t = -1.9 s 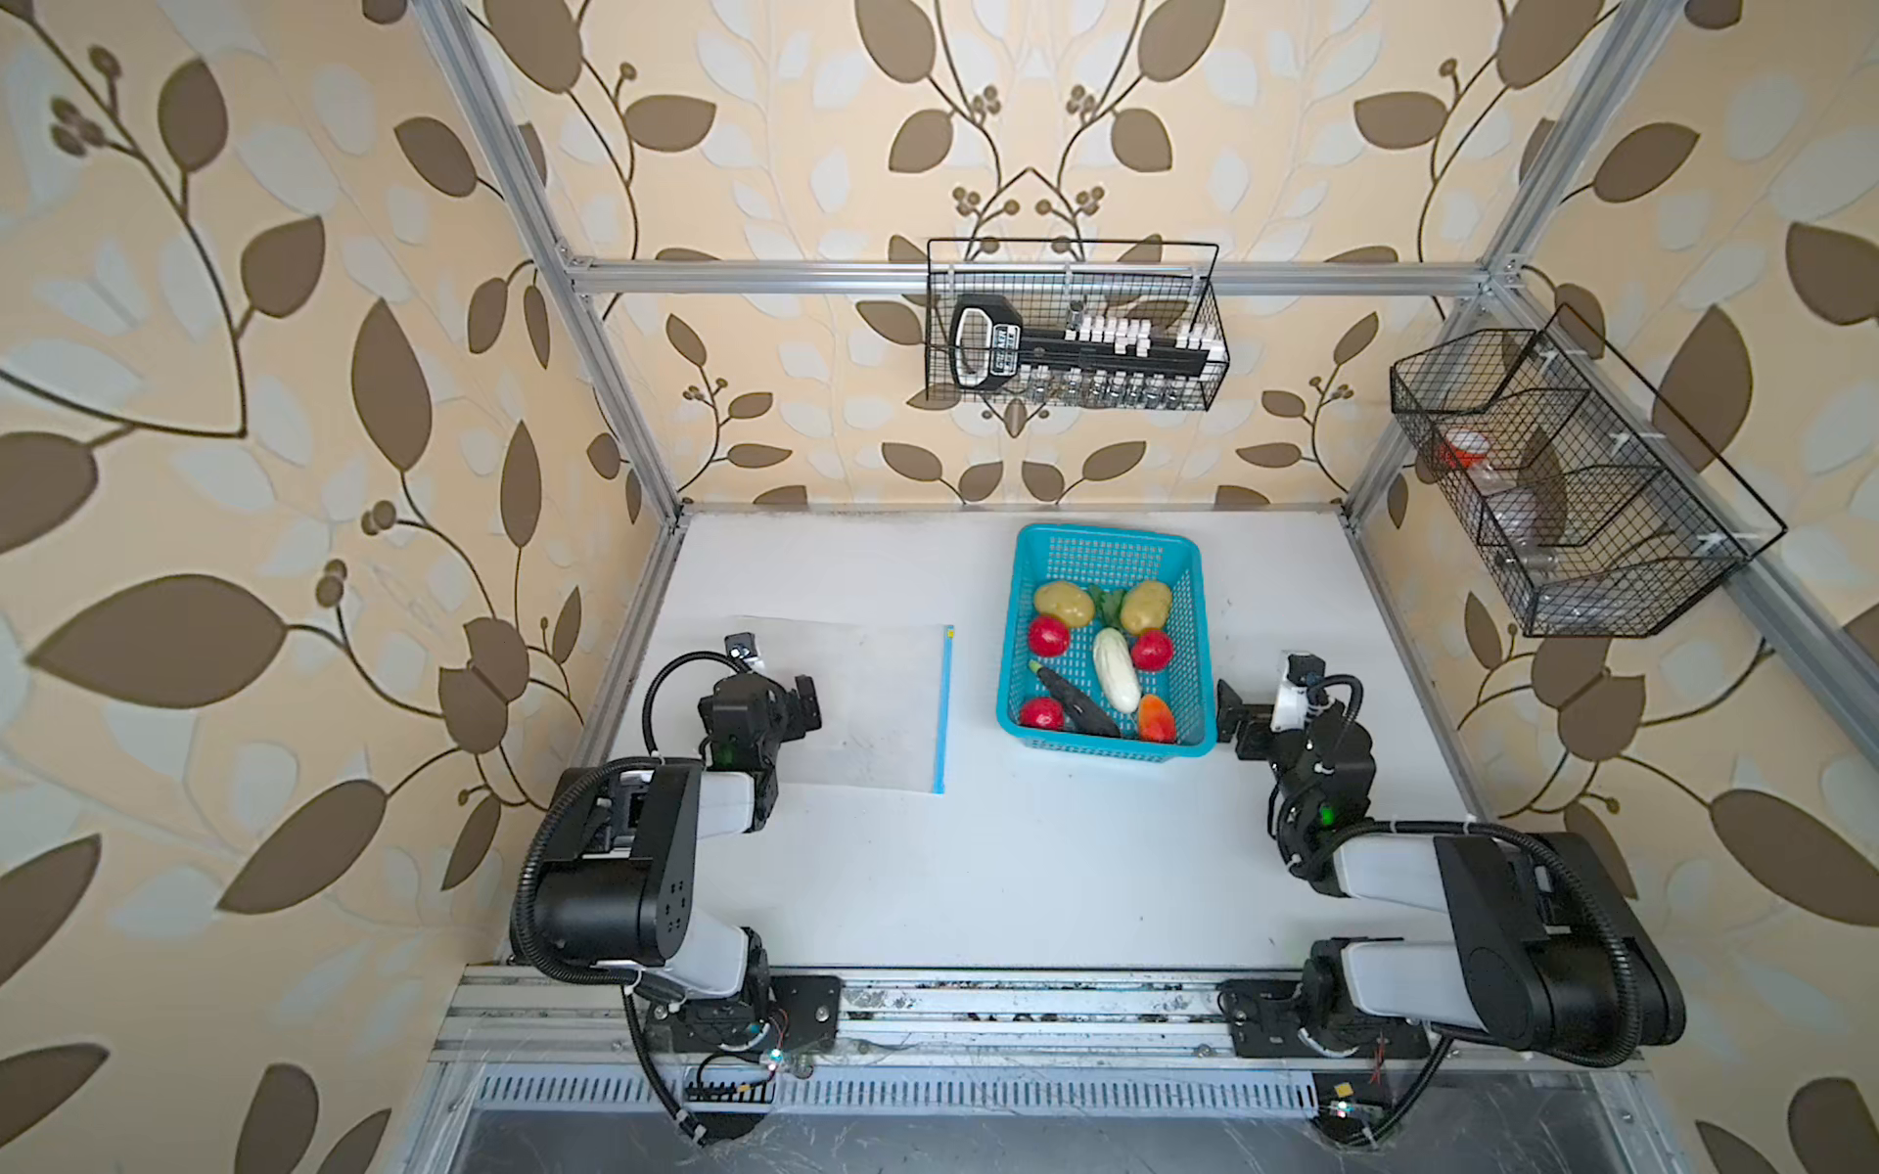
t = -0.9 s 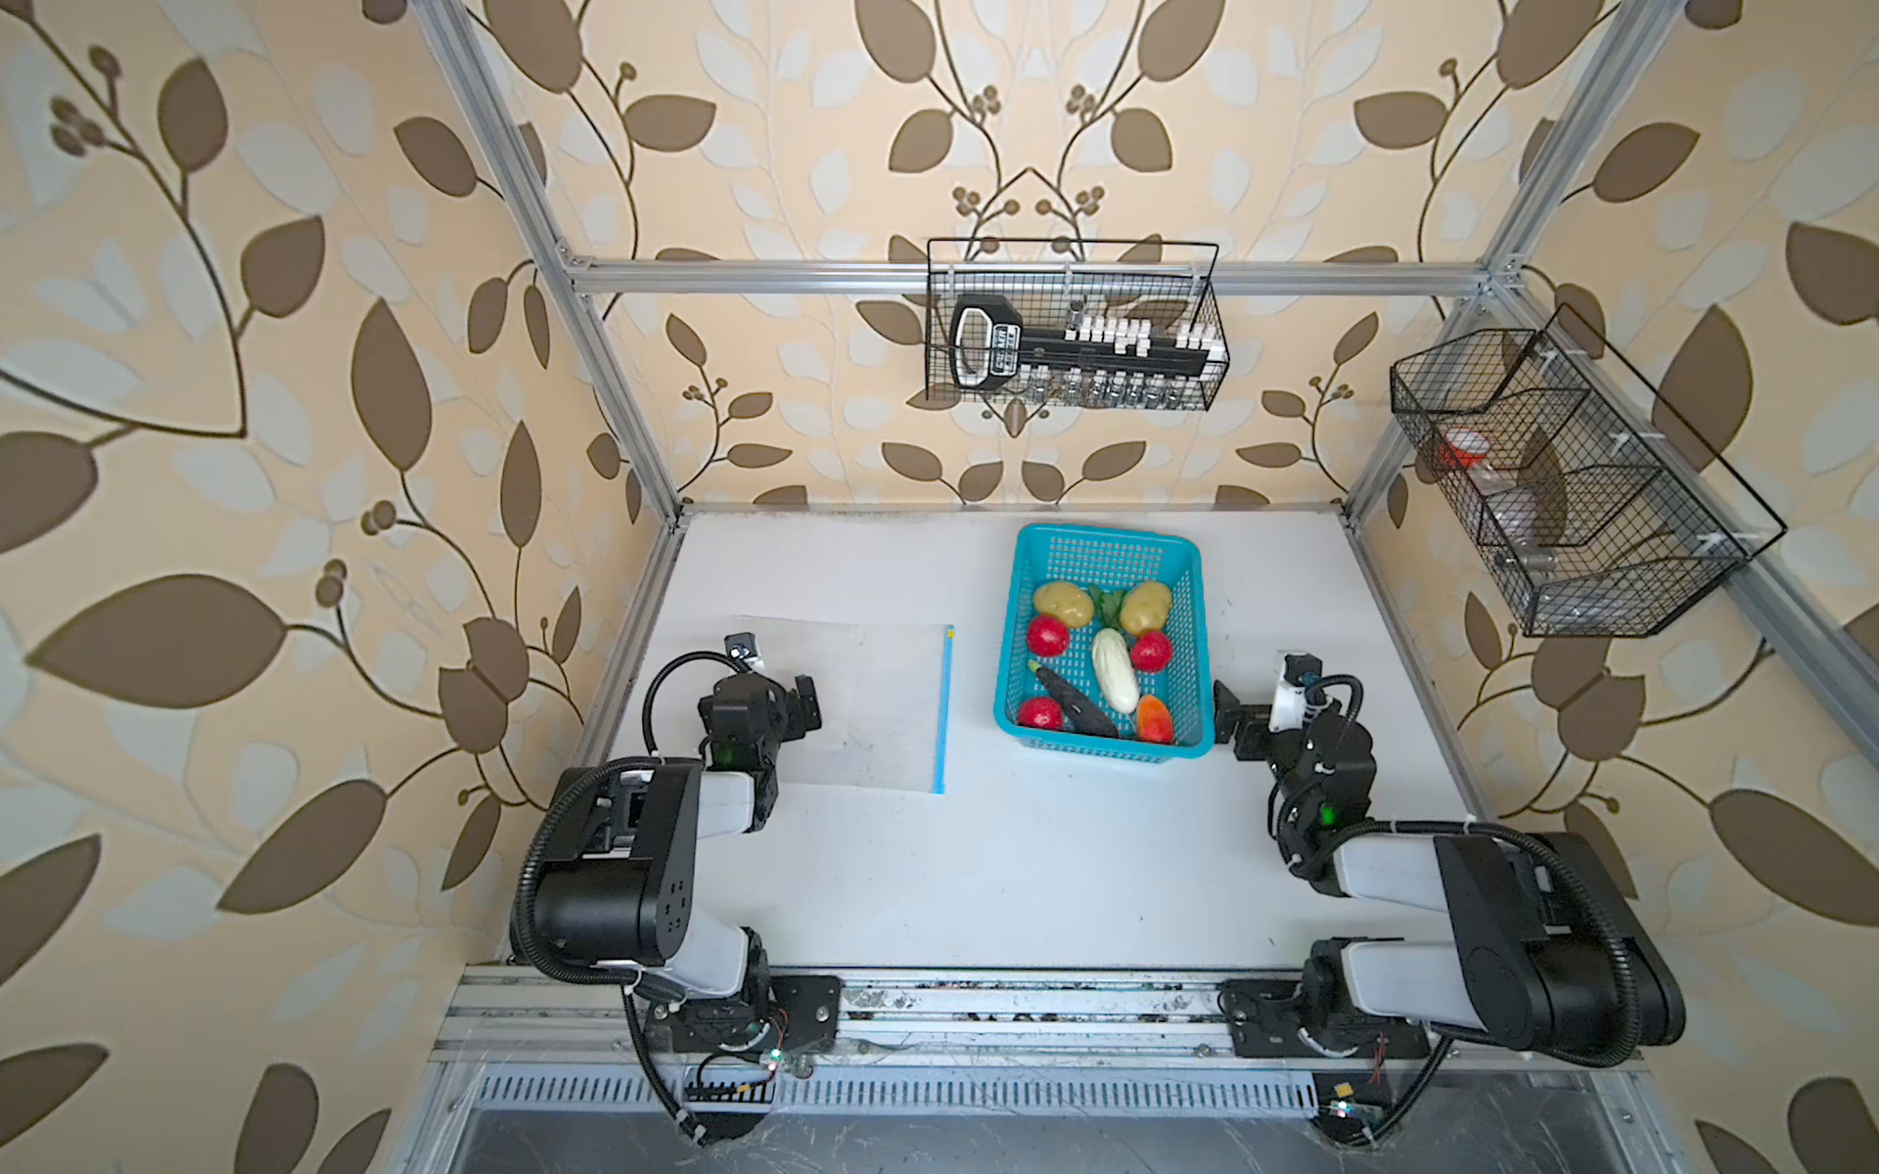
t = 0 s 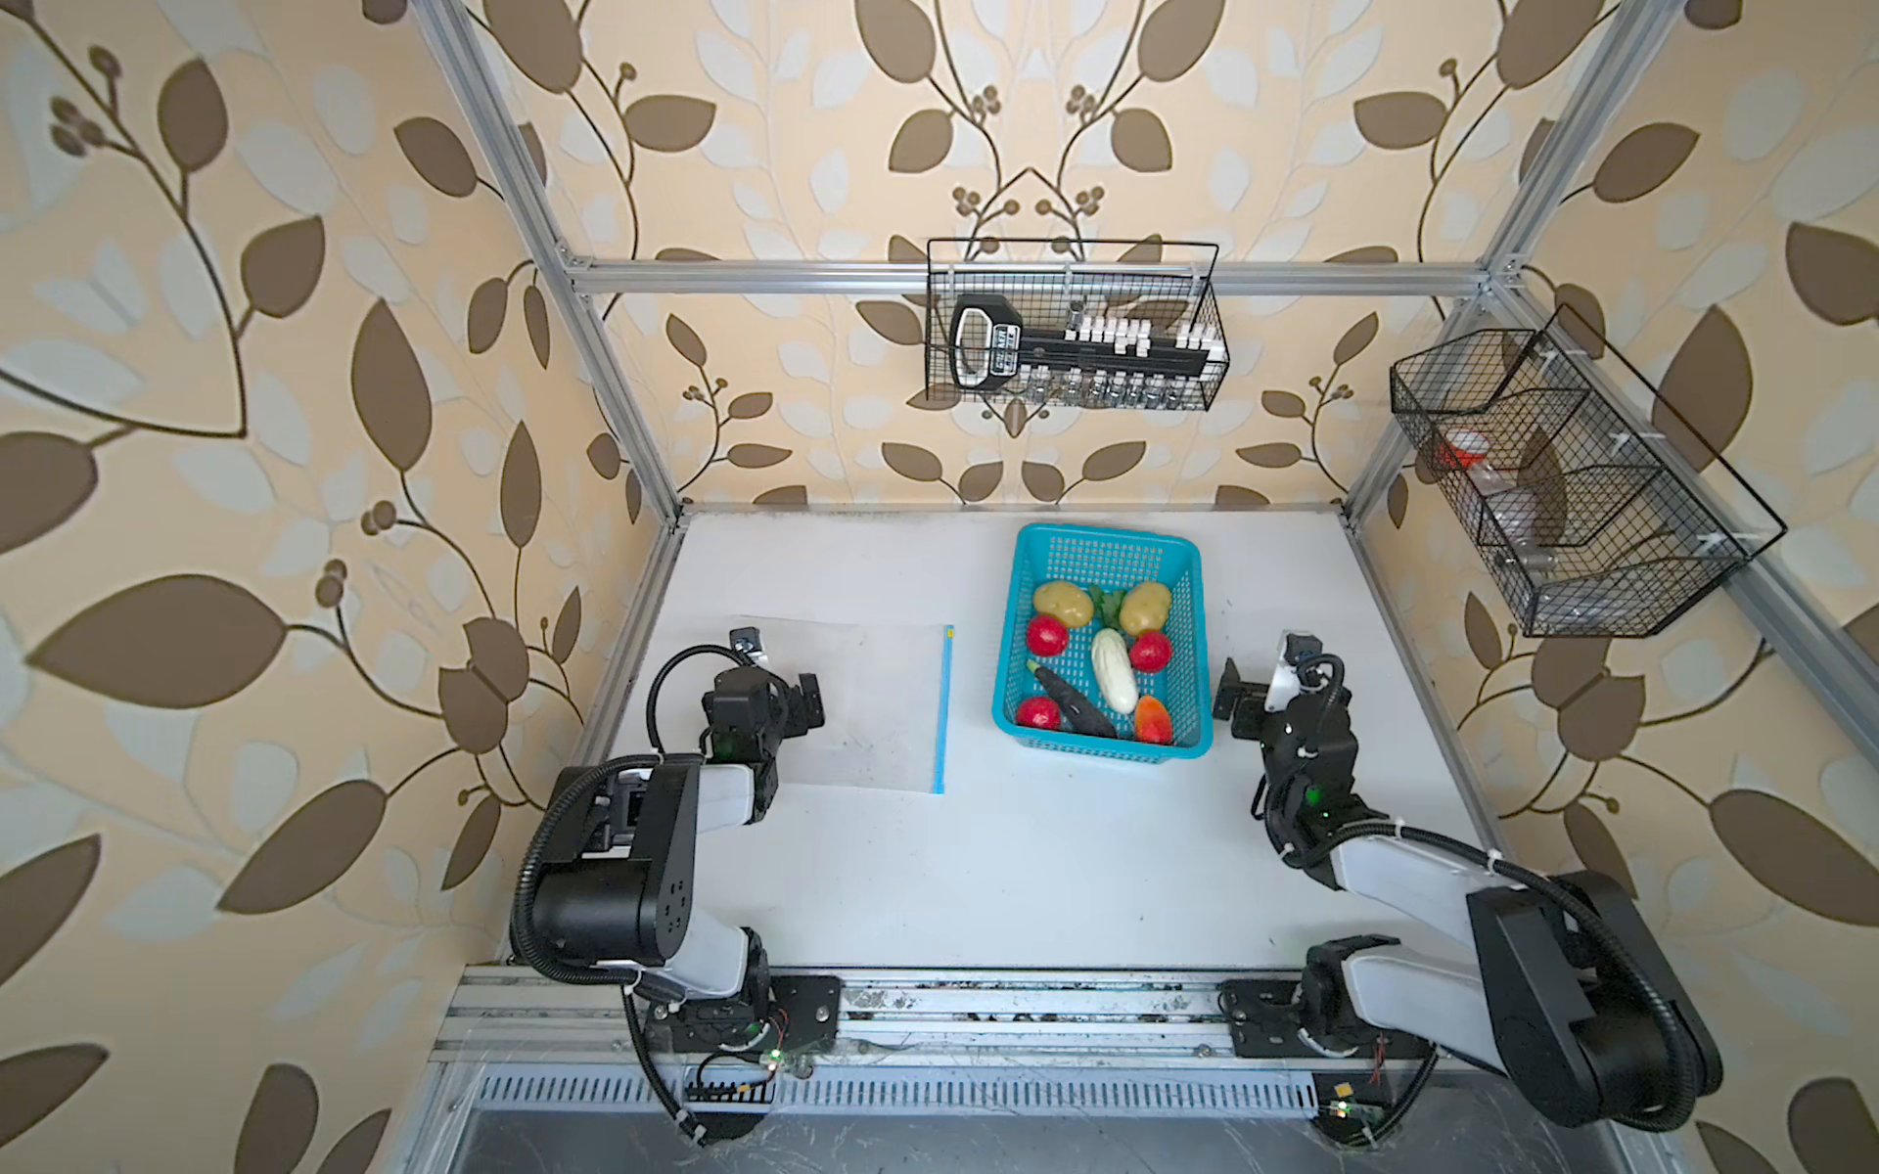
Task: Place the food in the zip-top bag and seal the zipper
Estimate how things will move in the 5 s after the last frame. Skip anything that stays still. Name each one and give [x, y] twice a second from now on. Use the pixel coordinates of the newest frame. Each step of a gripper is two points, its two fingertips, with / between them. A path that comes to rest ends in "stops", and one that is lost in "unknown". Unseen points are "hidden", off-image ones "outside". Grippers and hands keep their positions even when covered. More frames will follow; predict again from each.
robot's left gripper: [738, 689]/[806, 679] [756, 628]/[825, 616] [844, 645]/[912, 651] [892, 666]/[955, 684] [899, 671]/[950, 688] [900, 670]/[949, 687] [914, 676]/[944, 687] [925, 680]/[926, 680] [918, 682]/[919, 683] [910, 633]/[911, 633] [901, 640]/[902, 641]
robot's right gripper: [1228, 662]/[1308, 670] [1210, 618]/[1294, 629] [1154, 642]/[1235, 645] [1130, 659]/[1210, 660] [1125, 667]/[1203, 667] [1119, 670]/[1196, 670] [1114, 674]/[1191, 673] [1112, 675]/[1188, 674] [1091, 676]/[1167, 675] [1020, 693]/[1088, 693] [946, 677]/[1004, 682]

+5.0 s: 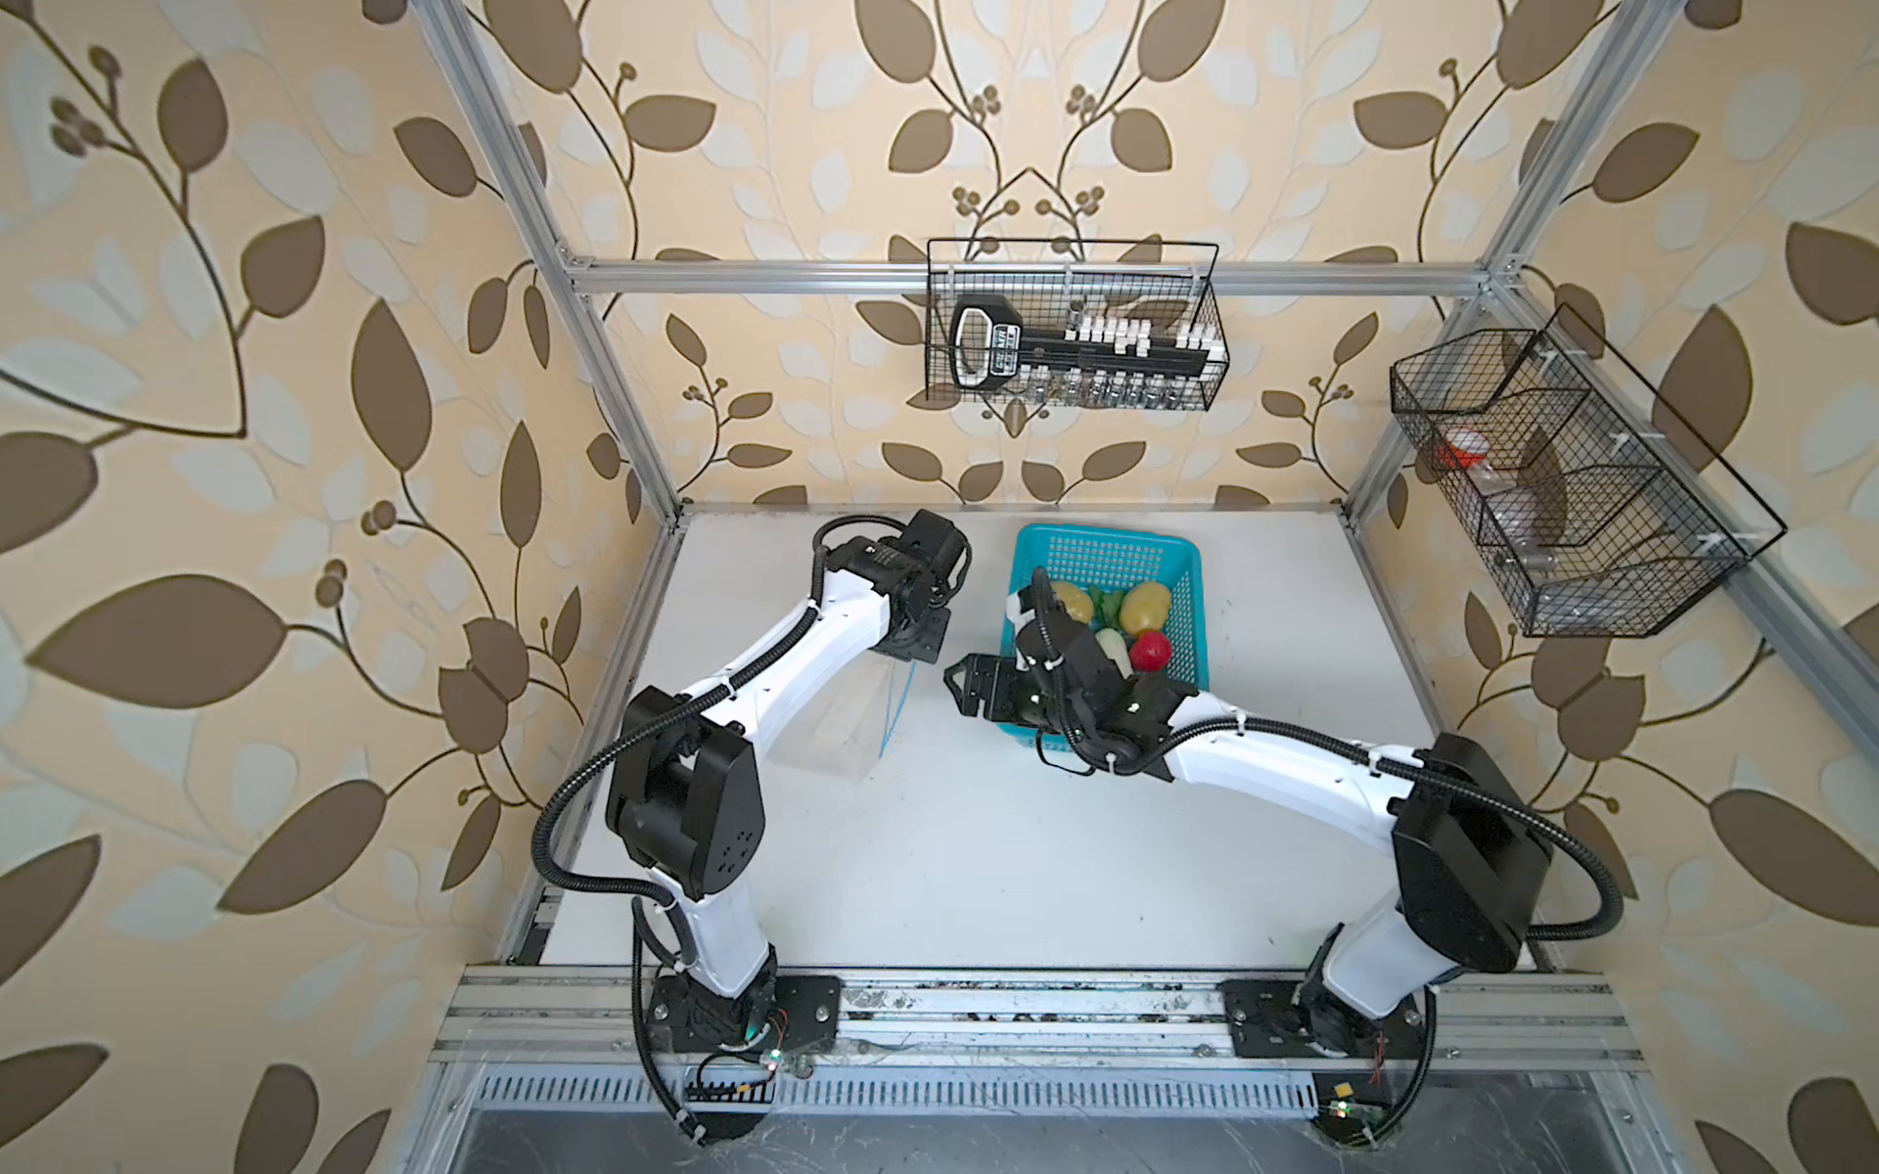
robot's left gripper: [901, 640]/[902, 641] [898, 638]/[899, 638] [896, 638]/[897, 639] [894, 636]/[896, 636] [893, 653]/[899, 654] [886, 650]/[909, 655] [889, 651]/[904, 654] [878, 648]/[879, 648] [847, 607]/[848, 607] stops
robot's right gripper: [946, 677]/[1004, 682] [918, 667]/[958, 681] [899, 651]/[926, 667] [913, 655]/[915, 656] [906, 653]/[907, 654] [902, 651]/[903, 652] [902, 656]/[904, 657] [910, 659]/[912, 660] [945, 658]/[947, 659] [925, 620]/[938, 626] [915, 604]/[937, 615]

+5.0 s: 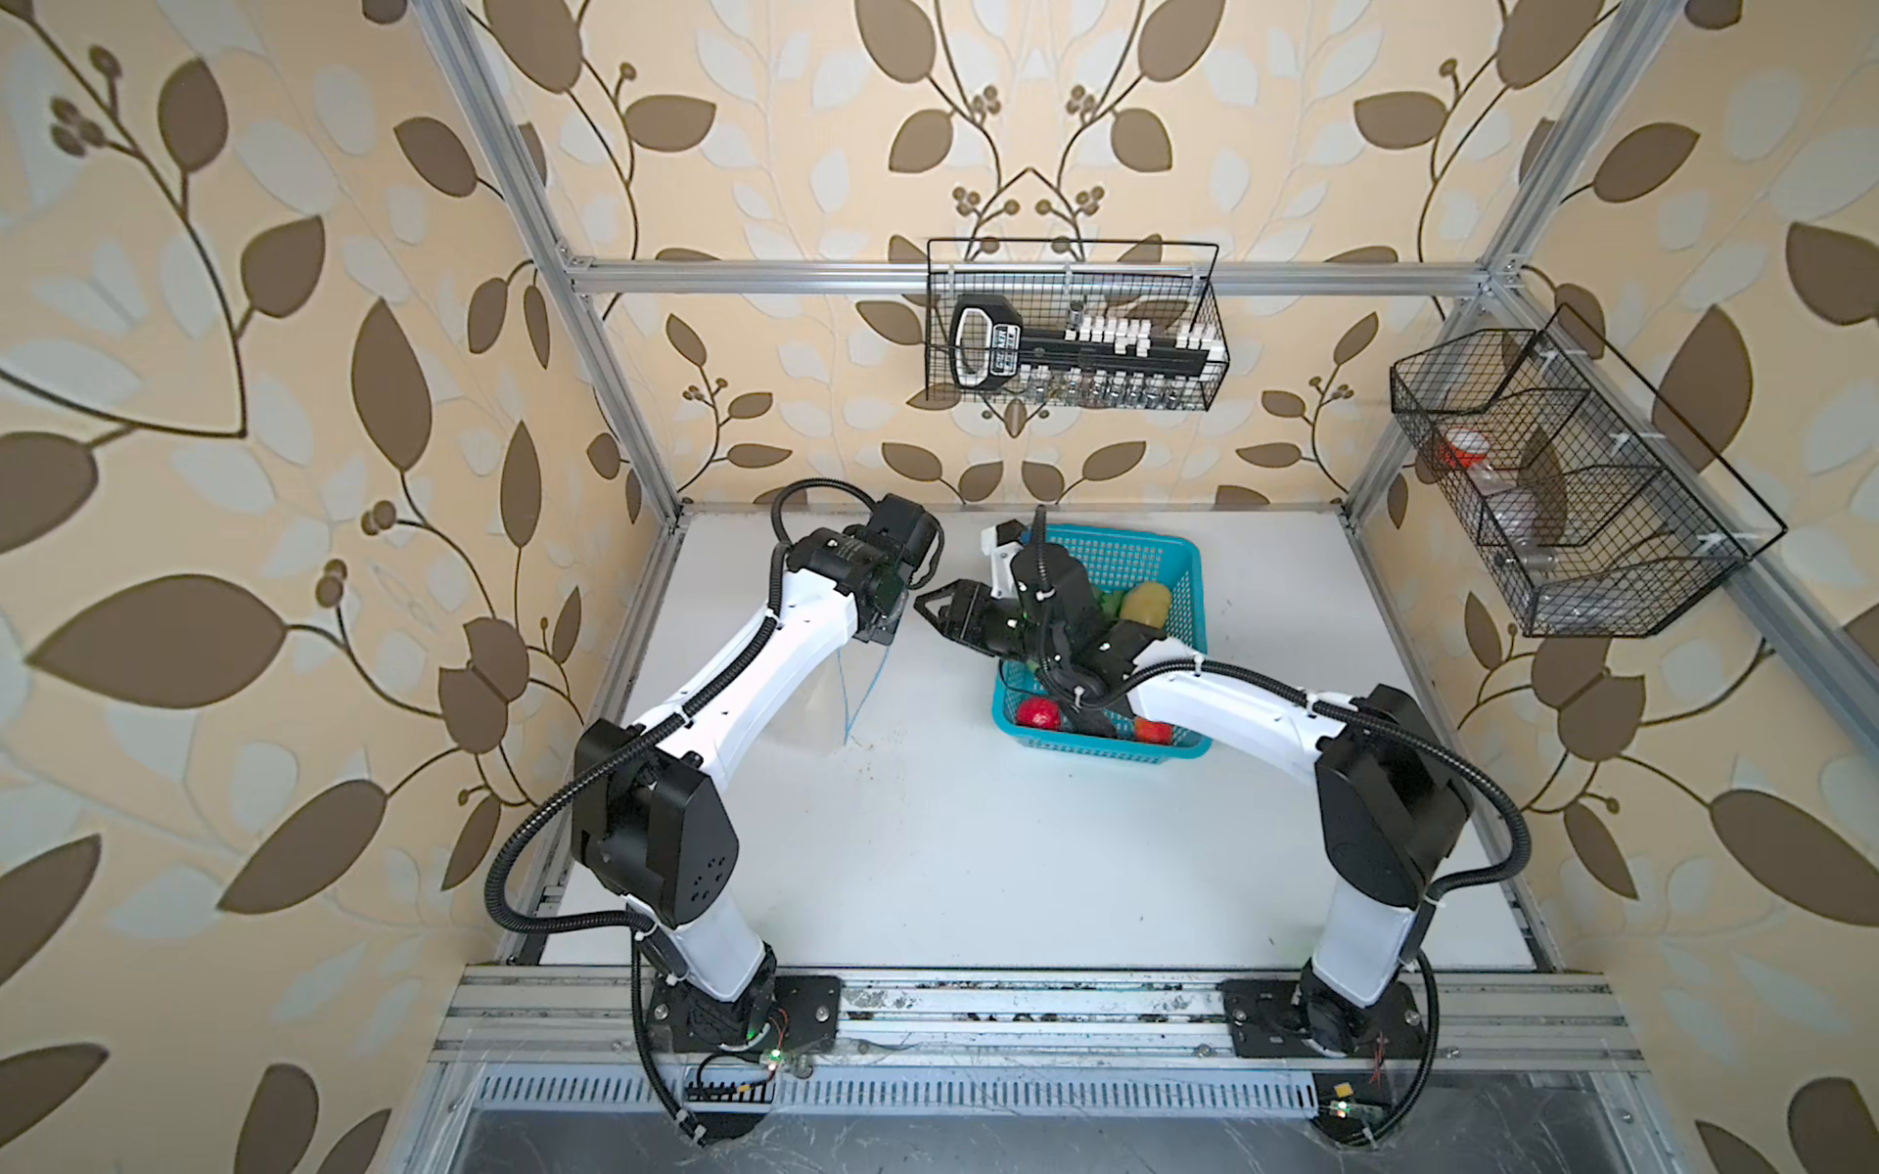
white radish with green leaves: [1113, 657] [1113, 657] [1113, 657] [1110, 655] [1106, 652] [1100, 655] [1090, 658] [1009, 621] [976, 594] [956, 571] [945, 554]
robot's left gripper: [842, 608]/[843, 609] [845, 610]/[846, 610] [848, 612]/[849, 612] [849, 612]/[850, 613] [852, 615]/[853, 616] [851, 618]/[852, 618] [853, 621]/[854, 621] [866, 620]/[867, 621] [875, 631]/[876, 631] [869, 621]/[870, 621] [870, 615]/[871, 615]
robot's right gripper: [919, 602]/[941, 612] [1043, 599]/[1080, 612] [1096, 664]/[1138, 672] [1093, 655]/[1124, 659] [1085, 643]/[1121, 650] [1075, 625]/[1110, 632] [1077, 637]/[1099, 645] [1006, 575]/[1019, 583] [974, 562]/[978, 568] [969, 535]/[969, 540] [956, 520]/[953, 525]

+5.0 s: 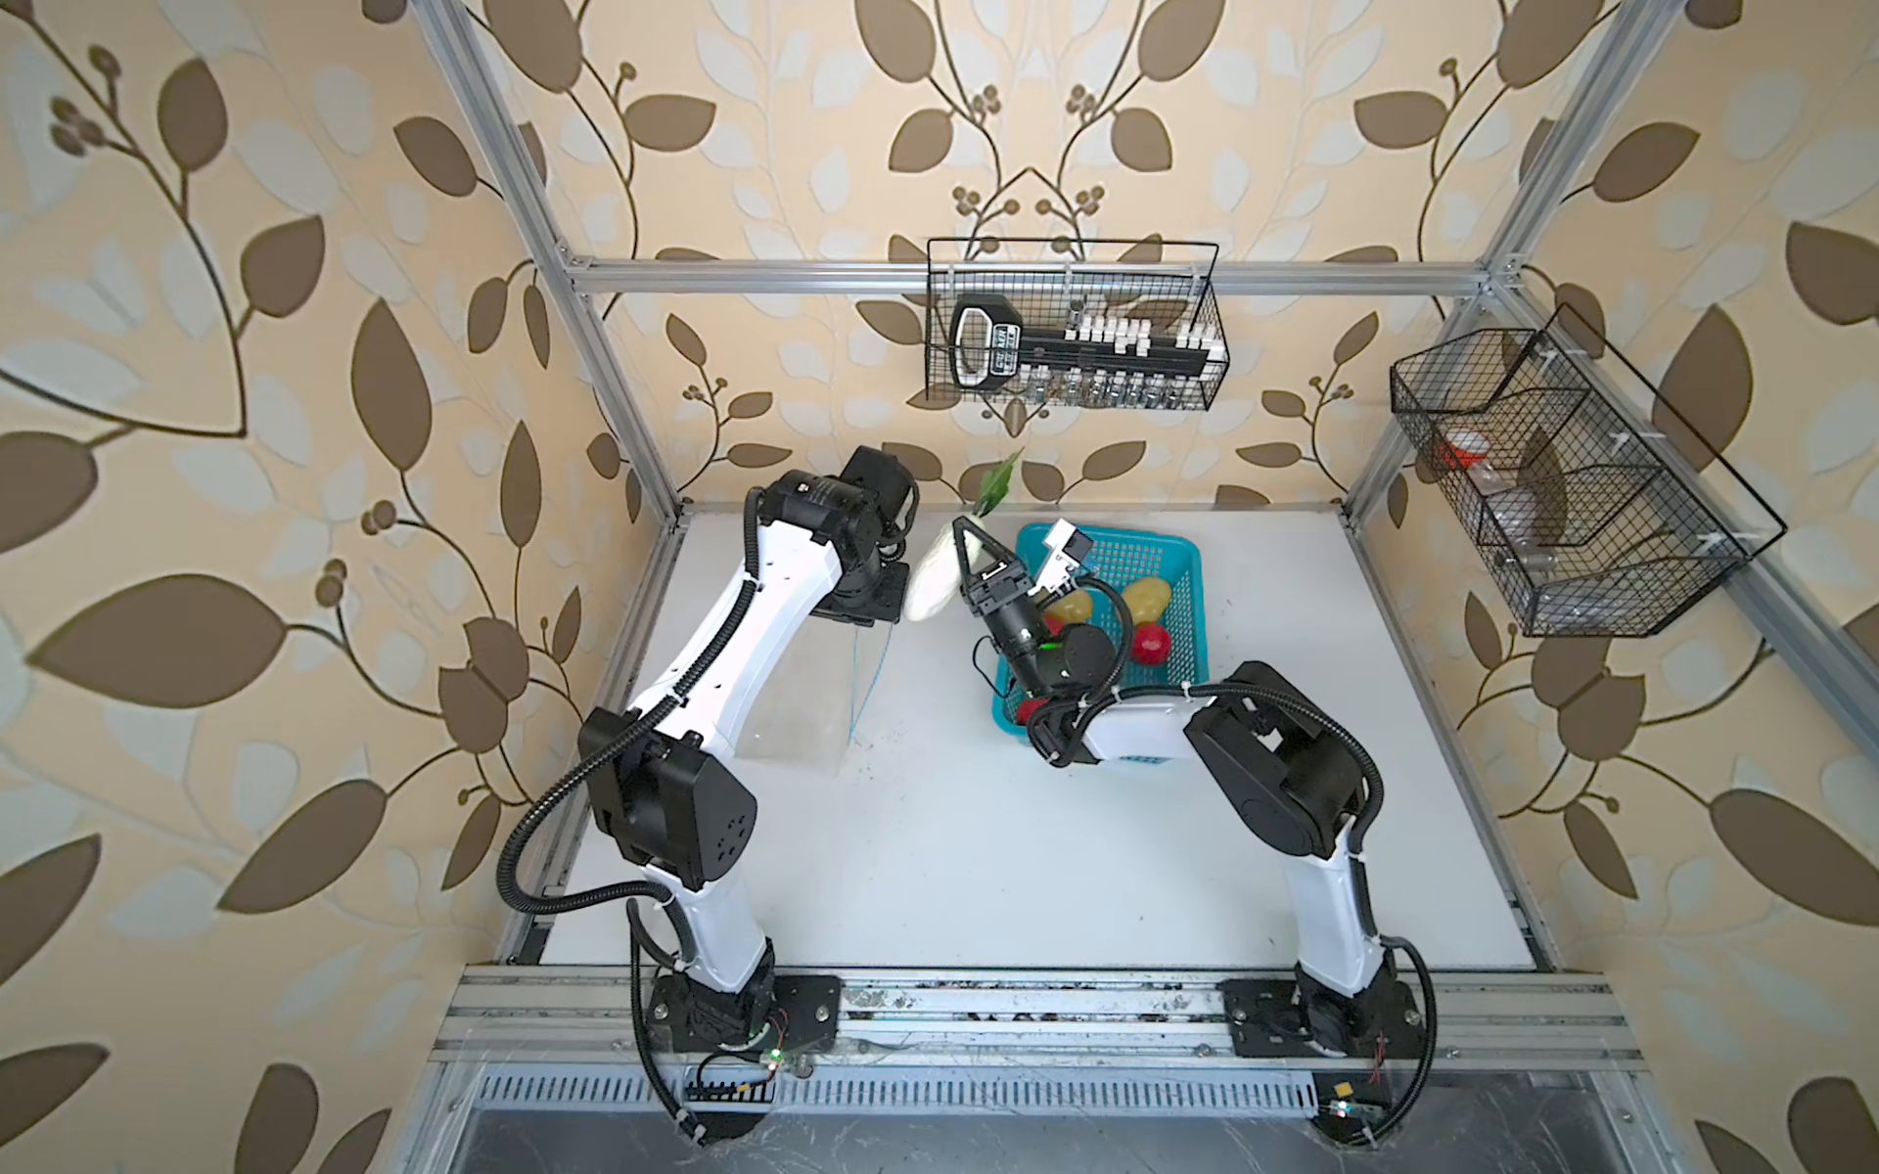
white radish with green leaves: [945, 555] [936, 549] [920, 568] [911, 578] [899, 592] [900, 632] [897, 673] [885, 712] [892, 738] [976, 717] [1075, 672]
robot's left gripper: [870, 616]/[871, 616] [865, 610]/[866, 610] [878, 615]/[879, 615] [876, 617]/[877, 617] [868, 624]/[869, 625] [879, 628]/[881, 628] [870, 643]/[871, 644] [852, 639]/[853, 640] [895, 580]/[896, 580] [905, 588]/[906, 589] [902, 604]/[904, 605]
robot's right gripper: [957, 522]/[954, 526] [945, 511]/[943, 518] [922, 529]/[922, 539] [916, 536]/[916, 549] [892, 550]/[901, 564] [885, 604]/[905, 607] [866, 635]/[885, 631] [849, 635]/[869, 629] [831, 764]/[852, 751] [904, 728]/[923, 718] [1066, 625]/[1089, 628]

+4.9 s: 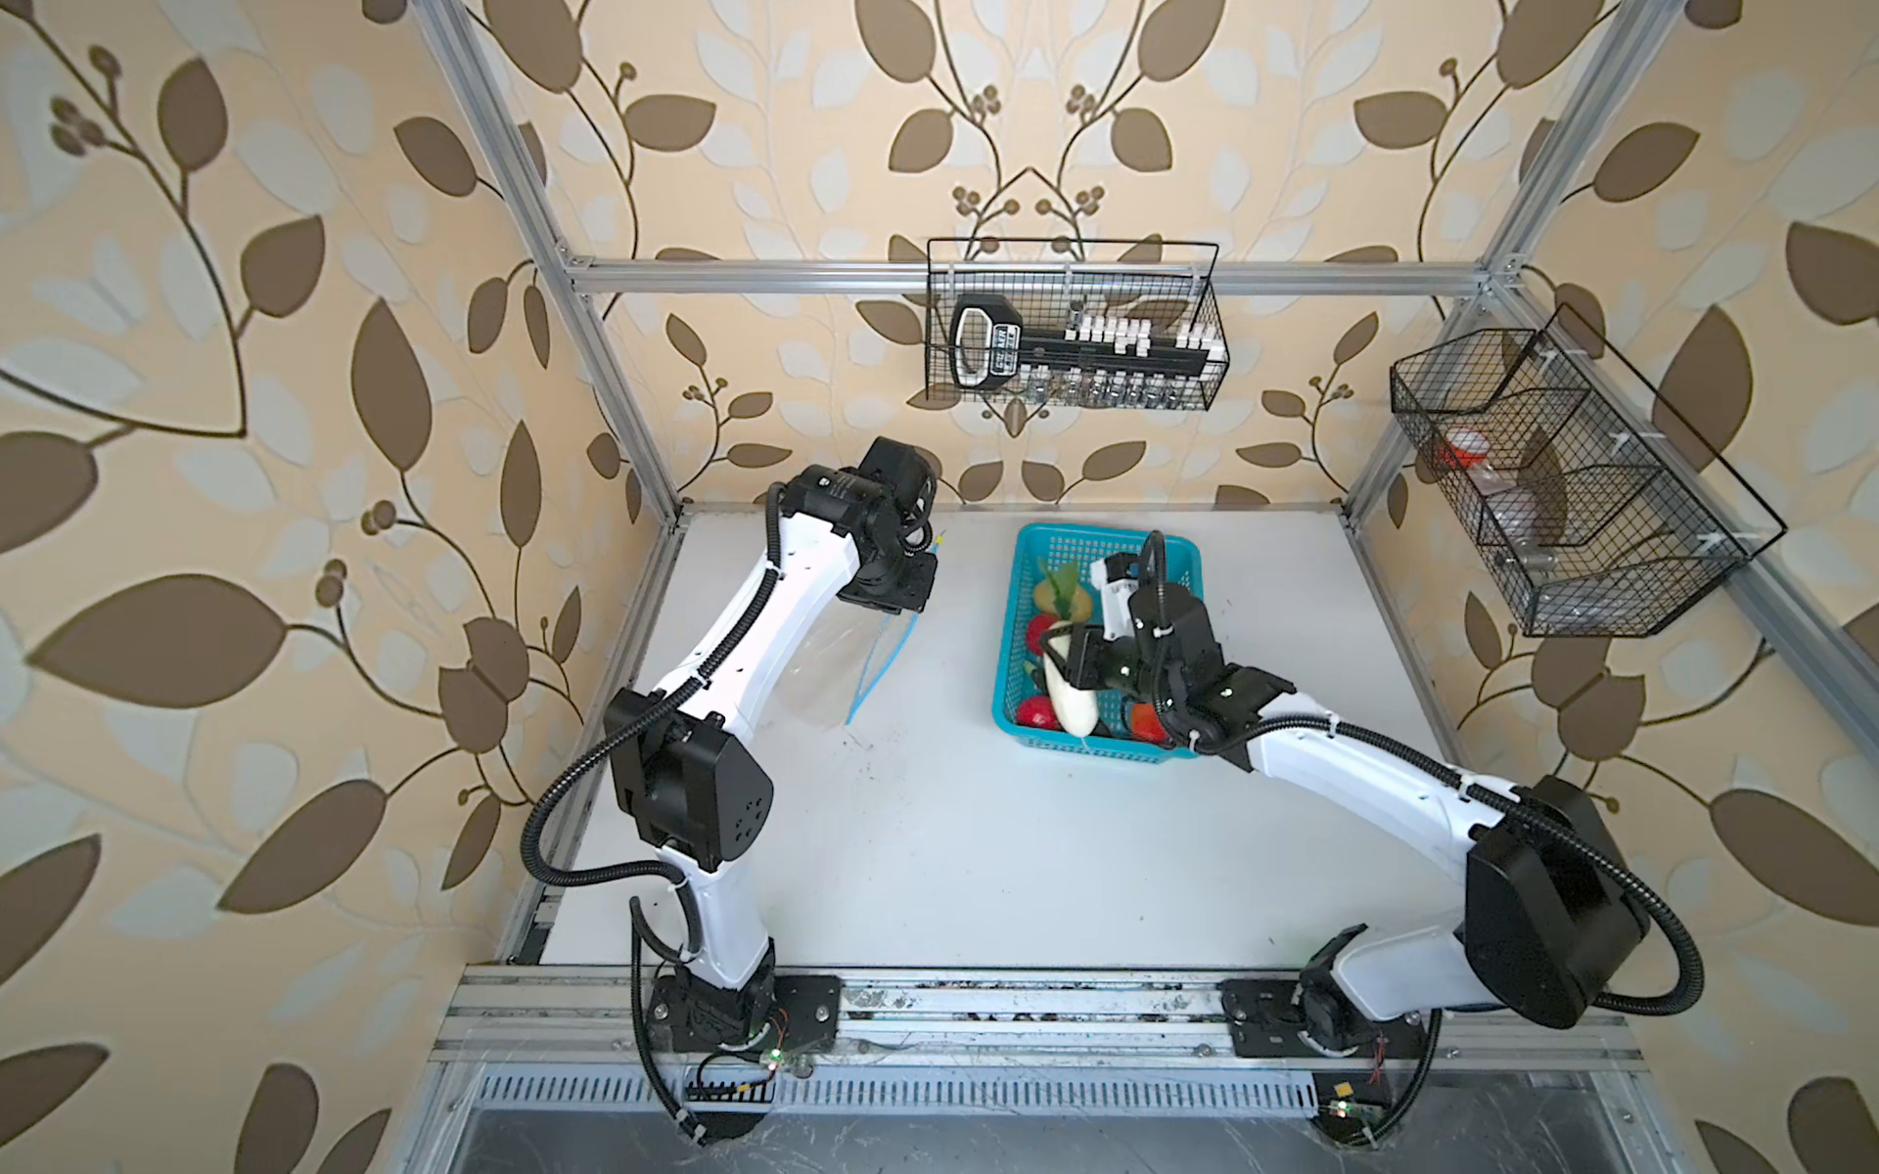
white radish with green leaves: [1069, 672] [1103, 670] stops
red tomato: [1048, 634] [1048, 634] [1048, 634] [1048, 634] [1046, 632] [1049, 612] [1000, 618] [985, 624] [1017, 613] [1044, 623] hidden
robot's right gripper: [1043, 640]/[1065, 640] [1090, 630]/[1114, 636] [1060, 607]/[1105, 614] [1031, 630]/[1074, 639] [1029, 625]/[1063, 634] [1045, 610]/[1078, 622] [971, 618]/[992, 628] [931, 632]/[936, 642] [984, 637]/[996, 651] [1040, 625]/[1072, 639] [1014, 634]/[1060, 650]

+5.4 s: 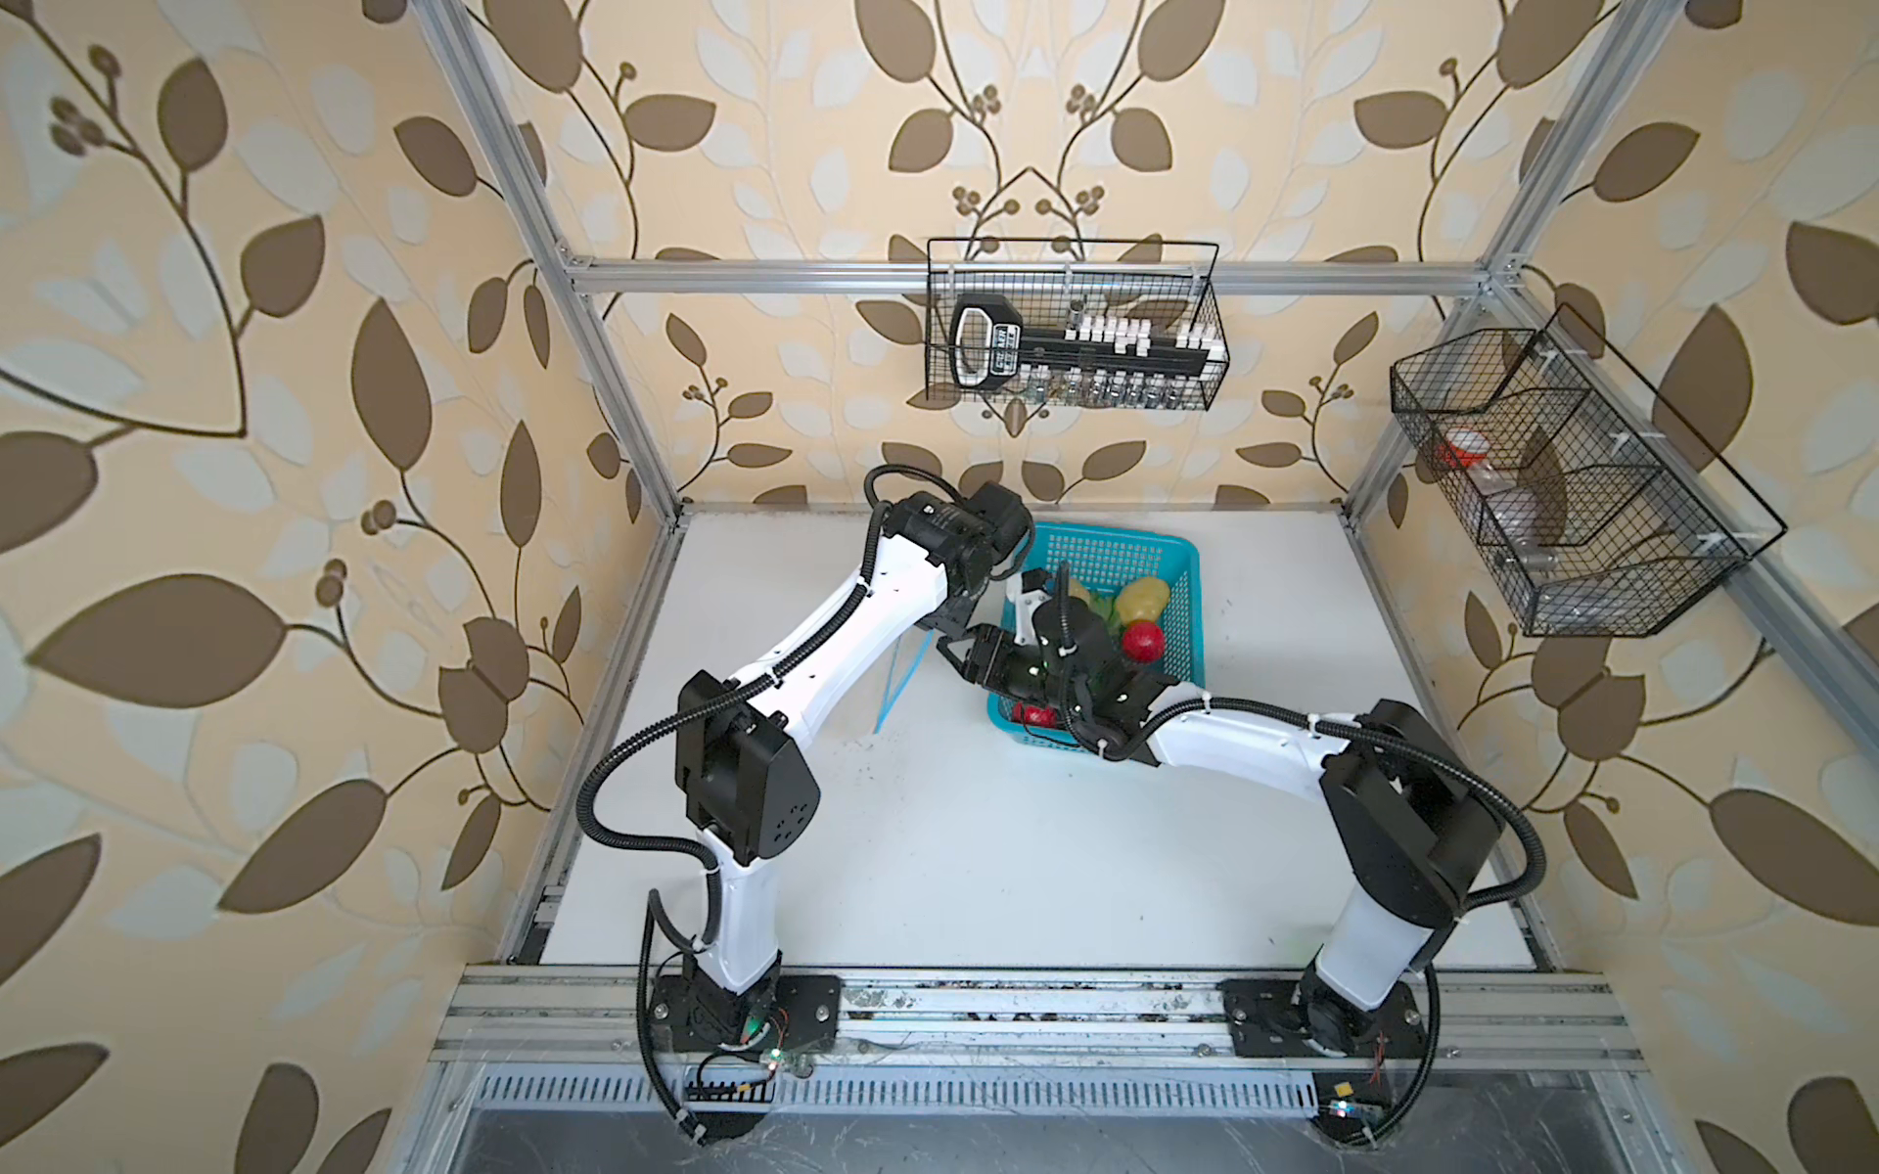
clear zip-top bag with blue zipper: [857, 652] [857, 652] [867, 645] [886, 632] [894, 629] [883, 633] [855, 626] [840, 623] stops
robot's left gripper: [911, 605]/[912, 606] [912, 606]/[913, 607] [906, 602]/[907, 602] [873, 552]/[874, 553] [878, 549]/[879, 549] [867, 557]/[868, 558] [842, 544]/[843, 545] [845, 551]/[846, 551] [850, 559]/[851, 560] stops
robot's right gripper: [939, 644]/[965, 656] [934, 627]/[950, 639] [925, 625]/[927, 626] [978, 617]/[980, 618] [996, 618]/[998, 619] [996, 618]/[997, 618] [952, 620]/[974, 628] [986, 593]/[1012, 604] [1039, 629]/[1081, 646] stops

